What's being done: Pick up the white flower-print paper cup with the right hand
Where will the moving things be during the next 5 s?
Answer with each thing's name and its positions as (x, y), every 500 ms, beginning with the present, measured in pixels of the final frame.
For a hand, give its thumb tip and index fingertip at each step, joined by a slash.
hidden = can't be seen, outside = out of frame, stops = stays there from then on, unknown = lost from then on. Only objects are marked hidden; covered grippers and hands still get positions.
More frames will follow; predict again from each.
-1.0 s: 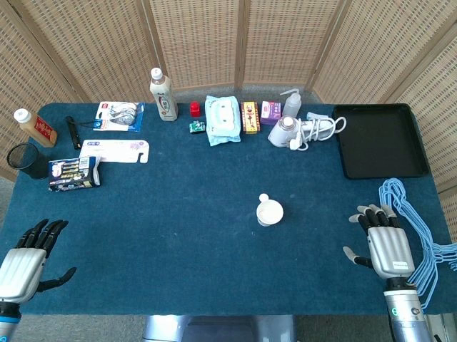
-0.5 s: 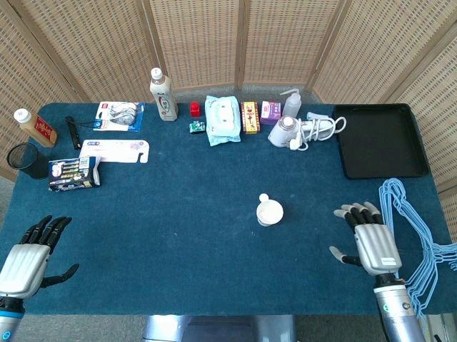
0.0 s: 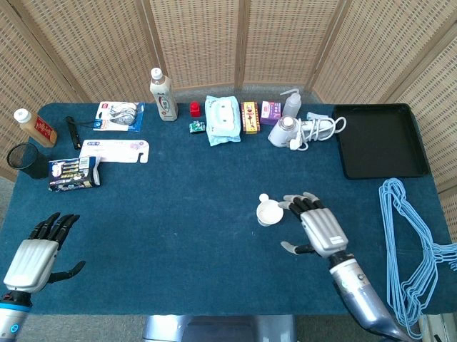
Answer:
white flower-print paper cup: (269, 213) (269, 213) (269, 213) (269, 213) (271, 217) (270, 219) (268, 222) (279, 221) (283, 214) (281, 208) (281, 209)
left robot hand: (84, 261)/(79, 216) (91, 259)/(86, 213) (91, 257)/(88, 213) (92, 257)/(89, 213) (90, 257)/(86, 213) (89, 258)/(85, 214) (89, 258)/(84, 214) (88, 259)/(84, 214) (88, 260)/(84, 215) (83, 260)/(79, 216) (81, 261)/(76, 216)
right robot hand: (281, 243)/(278, 204) (256, 237)/(251, 199) (257, 231)/(251, 197) (265, 229)/(259, 199) (264, 228)/(261, 204) (267, 225)/(265, 206) (262, 225)/(264, 209) (276, 227)/(278, 207) (283, 227)/(282, 205) (266, 229)/(266, 204) (264, 221)/(261, 198)

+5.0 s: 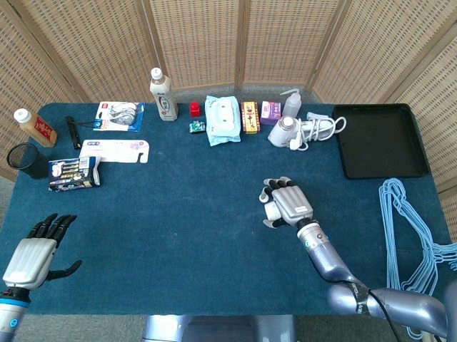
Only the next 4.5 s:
white flower-print paper cup: (281, 209) (281, 209) (281, 210) (275, 207) (264, 203) (258, 195) (260, 191) (265, 197) (268, 202) (268, 201)
right robot hand: (264, 221)/(261, 198) (270, 221)/(266, 198) (271, 221)/(269, 201) (265, 214)/(267, 196) (255, 204)/(259, 188) (251, 194)/(255, 180) (253, 190)/(257, 177) (260, 194)/(264, 176) (270, 198)/(274, 173) (277, 198)/(280, 176)

